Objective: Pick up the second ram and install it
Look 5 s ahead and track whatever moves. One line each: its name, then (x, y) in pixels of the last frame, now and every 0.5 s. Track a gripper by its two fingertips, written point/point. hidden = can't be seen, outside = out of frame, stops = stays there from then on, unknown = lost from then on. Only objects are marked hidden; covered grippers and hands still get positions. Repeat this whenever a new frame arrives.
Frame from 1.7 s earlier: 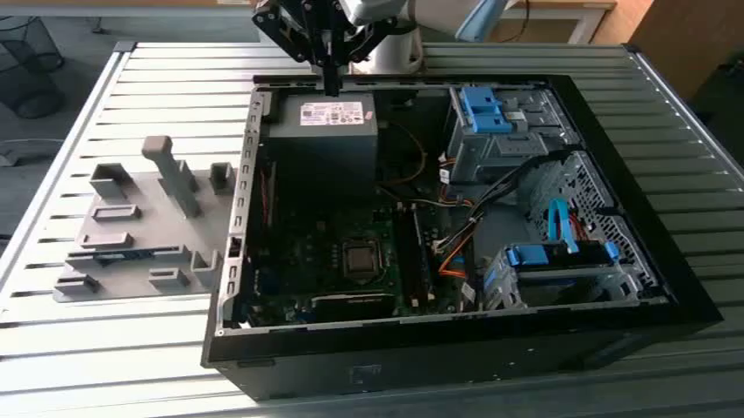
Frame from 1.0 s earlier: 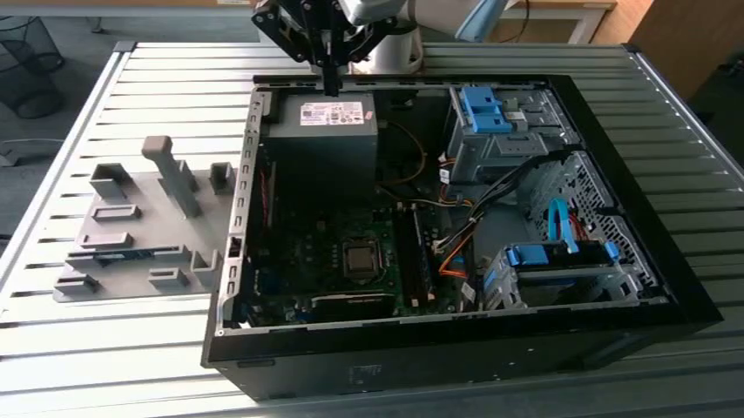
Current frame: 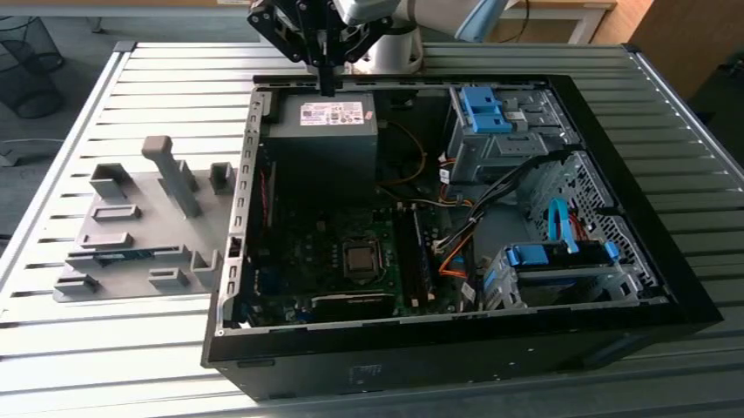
gripper: (329, 100)/(329, 100) (328, 100)/(328, 100) (327, 100)/(327, 100) (327, 100)/(327, 100) (324, 100)/(324, 100) (319, 101)/(319, 101) (316, 101)/(316, 101) (313, 101)/(313, 101) (311, 101)/(310, 101) stops

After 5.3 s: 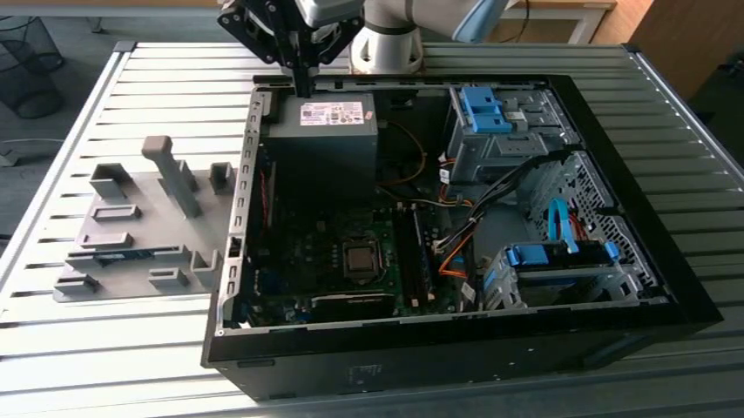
gripper: (305, 102)/(305, 102) (302, 102)/(302, 102) (300, 103)/(300, 103) (298, 103)/(297, 103) (295, 103)/(295, 103) (293, 104)/(293, 104) (291, 104)/(291, 104) (288, 105)/(288, 105) (286, 105)/(286, 105) stops

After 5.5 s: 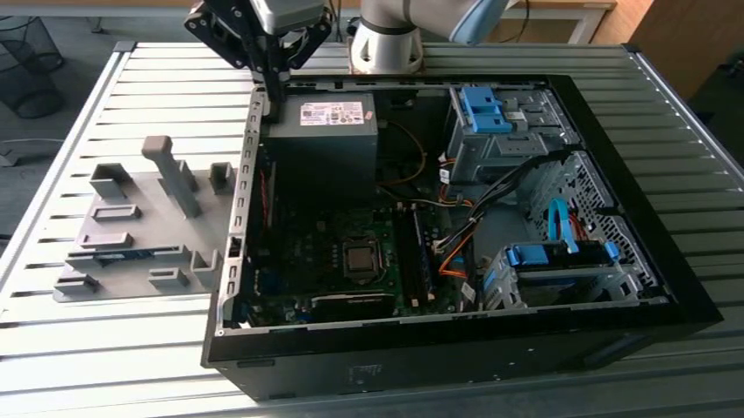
gripper: (279, 106)/(279, 106) (276, 106)/(276, 106) (273, 107)/(273, 107) (270, 107)/(270, 107) (267, 107)/(267, 107) (264, 108)/(264, 108) (260, 108)/(260, 108) (253, 108)/(253, 108) (245, 109)/(244, 109) (235, 109)/(235, 109) (226, 110)/(226, 110)

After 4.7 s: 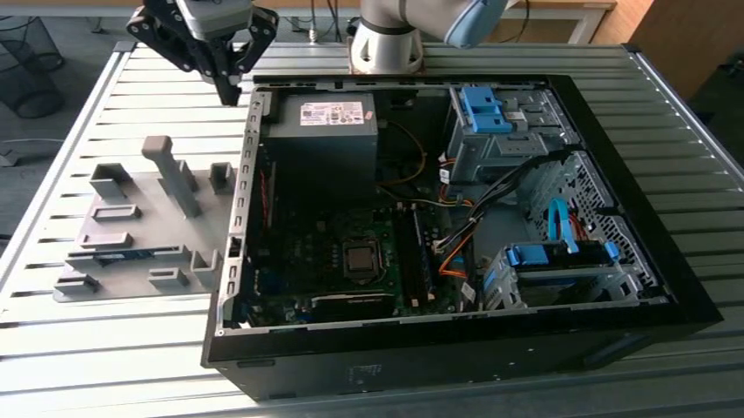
gripper: (231, 110)/(231, 110) (223, 110)/(222, 110) (214, 110)/(214, 110) (206, 111)/(206, 111) (197, 111)/(197, 111) (189, 112)/(189, 112) (181, 112)/(181, 112) (173, 113)/(173, 113) (162, 113)/(162, 113) (150, 116)/(150, 116) (139, 122)/(139, 122)

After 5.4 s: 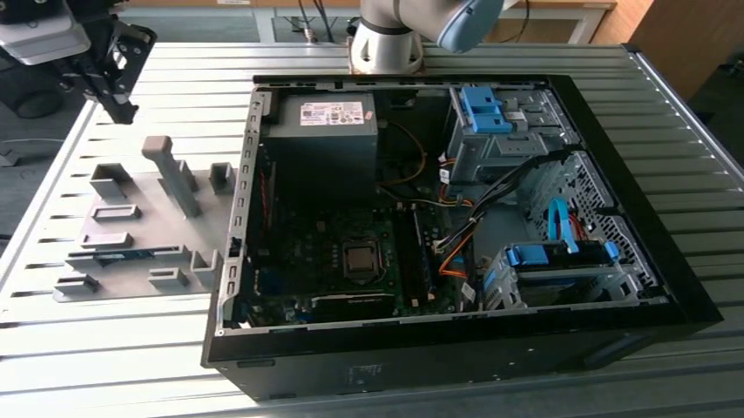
gripper: (130, 128)/(130, 128) (118, 136)/(118, 136) (110, 145)/(110, 145) (102, 154)/(101, 154) (90, 161)/(90, 161) (75, 165)/(75, 165) (62, 166)/(62, 166) stops

